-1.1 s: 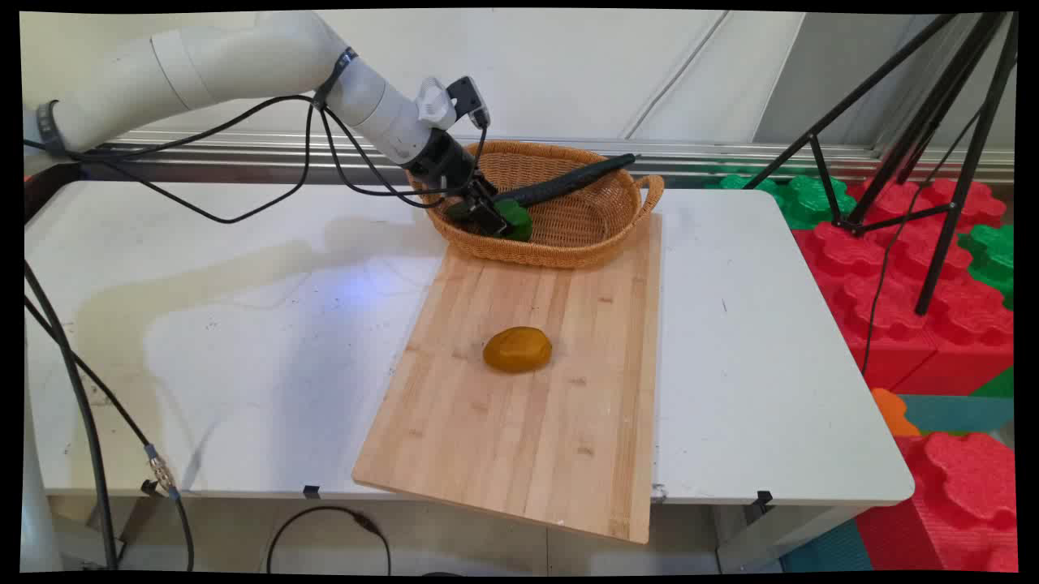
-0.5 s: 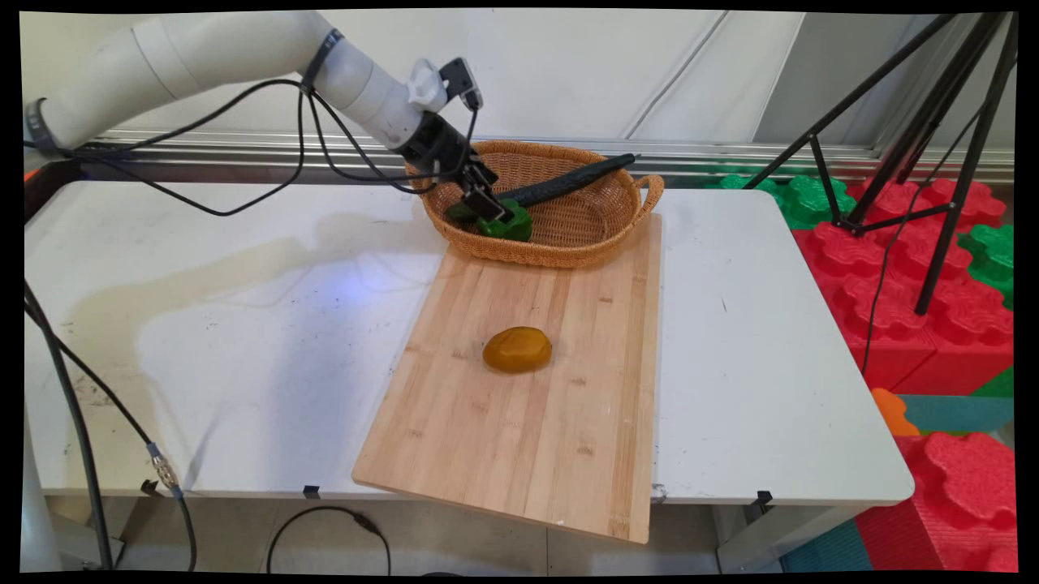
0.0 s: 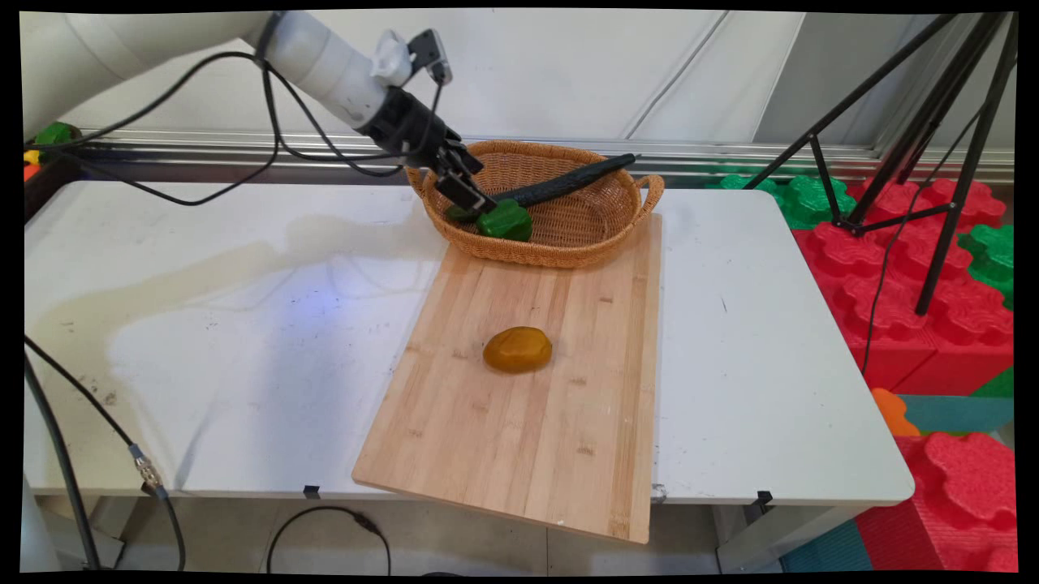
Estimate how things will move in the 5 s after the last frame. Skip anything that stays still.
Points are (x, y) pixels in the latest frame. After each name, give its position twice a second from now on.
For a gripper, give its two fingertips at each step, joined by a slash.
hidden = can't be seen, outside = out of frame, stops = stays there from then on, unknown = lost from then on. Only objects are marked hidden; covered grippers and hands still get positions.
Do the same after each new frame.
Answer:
yellow-brown potato: (518, 349) (518, 349) (518, 349) (518, 349) (518, 349) (518, 349) (518, 349) (519, 348) (524, 344) (518, 318) (517, 269)
black robot gripper: (492, 208)/(479, 167) (471, 213)/(460, 169) (448, 242)/(448, 193) (441, 308)/(446, 253) (461, 352)/(464, 293) (488, 373)/(487, 315) (513, 386)/(509, 328) (524, 382)/(517, 329) (530, 368)/(521, 325) (524, 342)/(516, 302) (524, 293)/(514, 255)

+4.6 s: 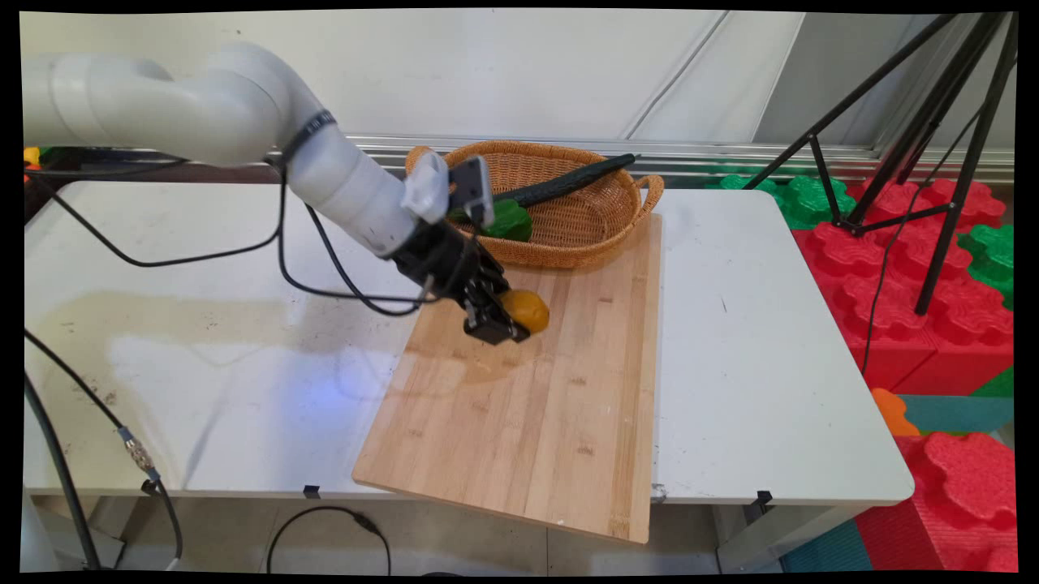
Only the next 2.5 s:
yellow-brown potato: (516, 311) (517, 259) (518, 206) (531, 202) (546, 204) (558, 206)
black robot gripper: (523, 336)/(515, 297) (524, 282)/(514, 245) (526, 228)/(513, 193) (541, 221)/(528, 188) (559, 222)/(545, 190) (573, 222)/(558, 191)

